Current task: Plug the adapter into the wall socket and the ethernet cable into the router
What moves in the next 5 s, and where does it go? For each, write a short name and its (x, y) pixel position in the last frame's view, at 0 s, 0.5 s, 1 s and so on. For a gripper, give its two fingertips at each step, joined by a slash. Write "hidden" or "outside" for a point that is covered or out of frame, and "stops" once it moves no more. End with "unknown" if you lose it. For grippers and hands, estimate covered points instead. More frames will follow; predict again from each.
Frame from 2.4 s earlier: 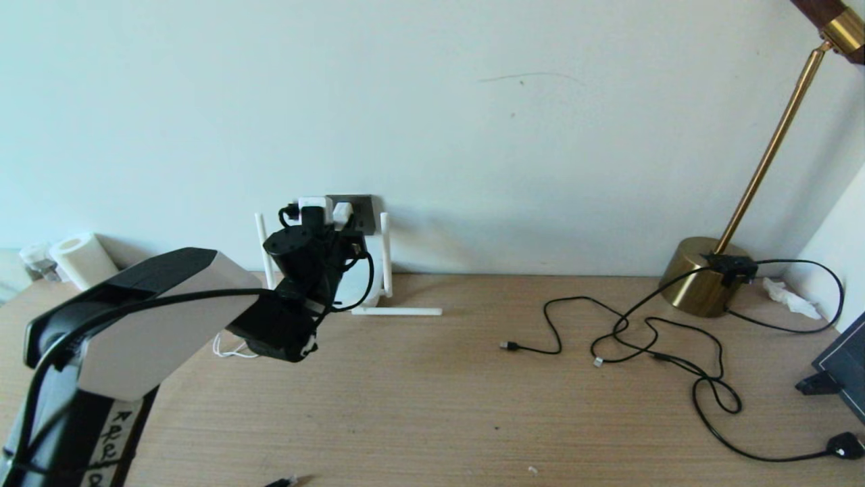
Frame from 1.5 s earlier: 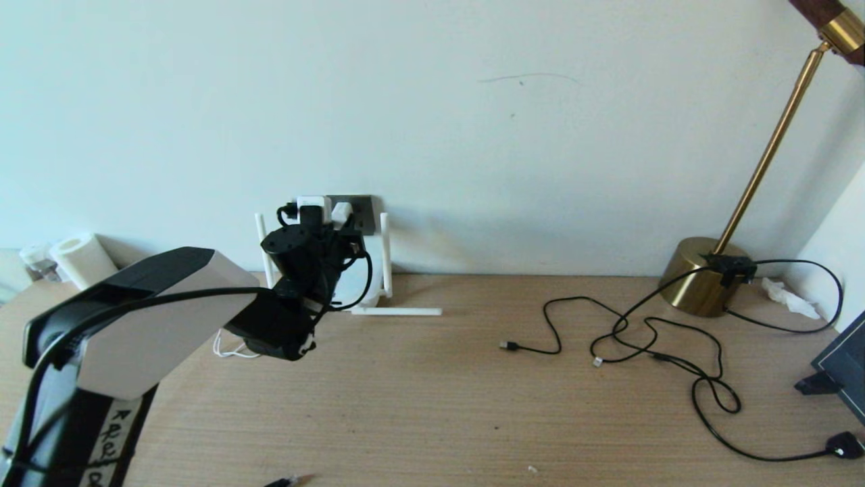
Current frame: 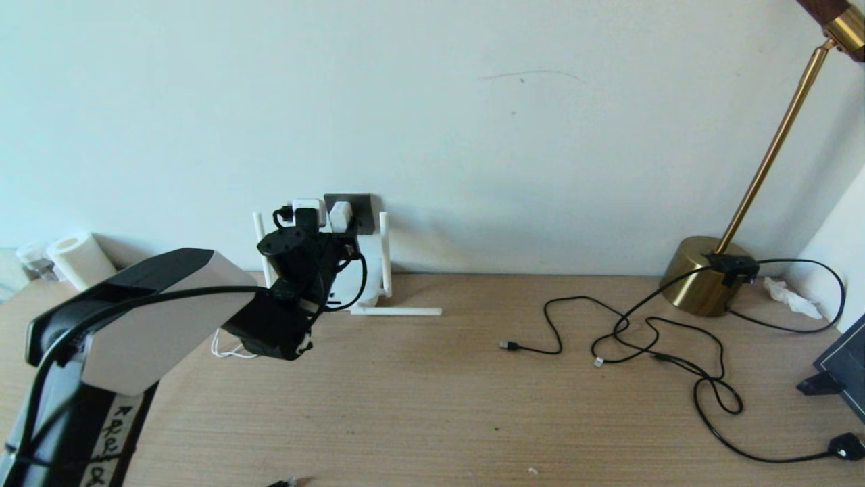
robot's left gripper: (324, 215)/(357, 217) (330, 217)/(376, 220) (316, 200)/(372, 205) (268, 138)/(341, 163) (228, 363)/(250, 466) (240, 452)/outside (262, 449)/outside (268, 449)/outside (263, 439)/outside (271, 432)/outside (268, 449)/outside

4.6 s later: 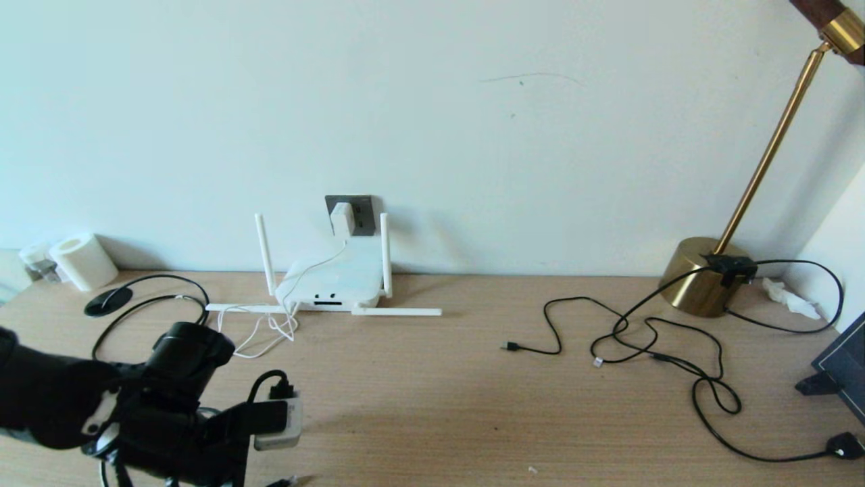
black ethernet cable: (157, 360) (157, 360) (157, 360) (175, 346) (211, 318) (234, 308) (269, 307) (311, 308) (338, 308) (351, 308) (360, 308)
robot's left gripper: (271, 433)/outside (268, 453)/outside (260, 486)/outside (280, 404)/(280, 407) (357, 316)/(357, 319) (389, 269)/(389, 272) (424, 265)/(424, 268) (505, 247)/(506, 250) (539, 270)/(539, 273) (555, 271)/(556, 274) (570, 272)/(570, 275)
robot's right gripper: outside outside outside outside outside outside (774, 345)/(774, 344) (627, 281)/(636, 277) (604, 295)/(623, 285) stops

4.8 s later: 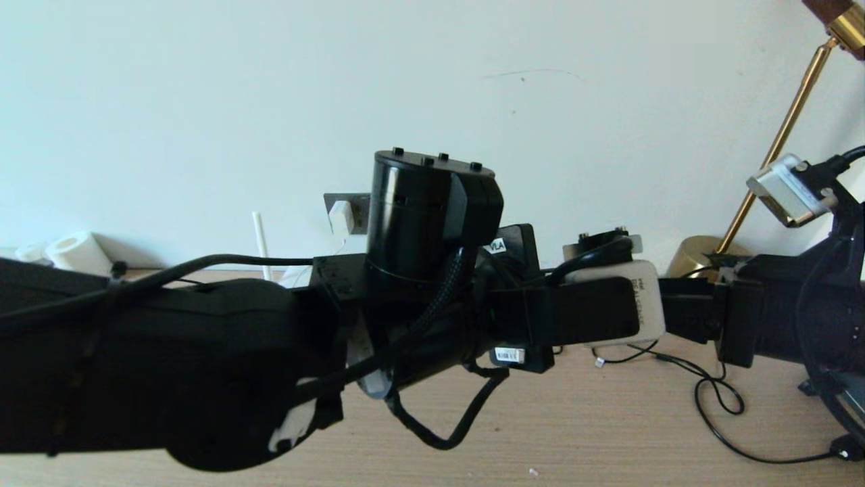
black ethernet cable: (358, 308) (362, 308) (365, 308) (368, 308) (368, 308) (368, 310) (365, 314) (361, 318) (351, 313) (334, 299) (316, 280)
robot's left gripper: (568, 271)/(568, 275) (571, 271)/(571, 274) (583, 274)/(583, 278) (590, 279)/(591, 283) (592, 279)/(593, 282) (592, 282)/(593, 286) (593, 259)/(604, 319) (567, 231)/(586, 330) (565, 229)/(590, 344) (522, 190)/(556, 299) (515, 151)/(553, 265)
robot's right gripper: (597, 295)/(620, 282) (598, 291)/(621, 281) (598, 289)/(622, 278) (599, 286)/(623, 277) (610, 284)/(613, 282) (607, 289)/(609, 288) (608, 291)/(610, 290) (637, 289)/(638, 292) (680, 258)/(679, 267) (615, 228)/(615, 237) (571, 194)/(572, 203)

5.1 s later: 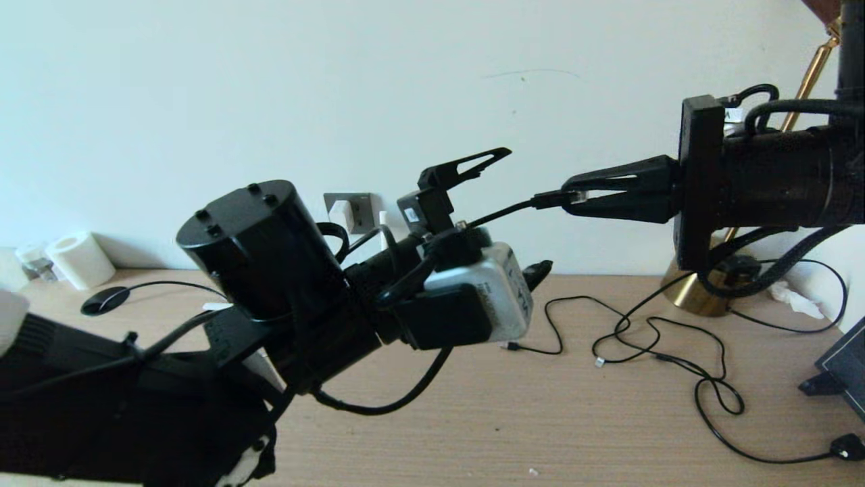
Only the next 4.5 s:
black ethernet cable: (314, 277) (314, 277) (311, 279) (311, 281) (311, 281) (304, 287) (297, 293) (283, 300) (236, 319) (208, 346)
robot's left gripper: (513, 150)/(551, 263) (505, 142)/(544, 253) (504, 139)/(541, 251) (509, 144)/(545, 256) (516, 155)/(547, 256) (544, 214)/(545, 219) (544, 217)/(545, 222) (497, 233)/(500, 237) (399, 239)/(402, 240) (311, 286)/(314, 287)
robot's right gripper: (567, 191)/(568, 200) (562, 192)/(563, 201) (555, 194)/(556, 203) (556, 202)/(557, 211) (555, 201)/(556, 210) (554, 203)/(555, 211) (553, 196)/(557, 221) (595, 187)/(614, 252) (785, 283)/(789, 285) outside

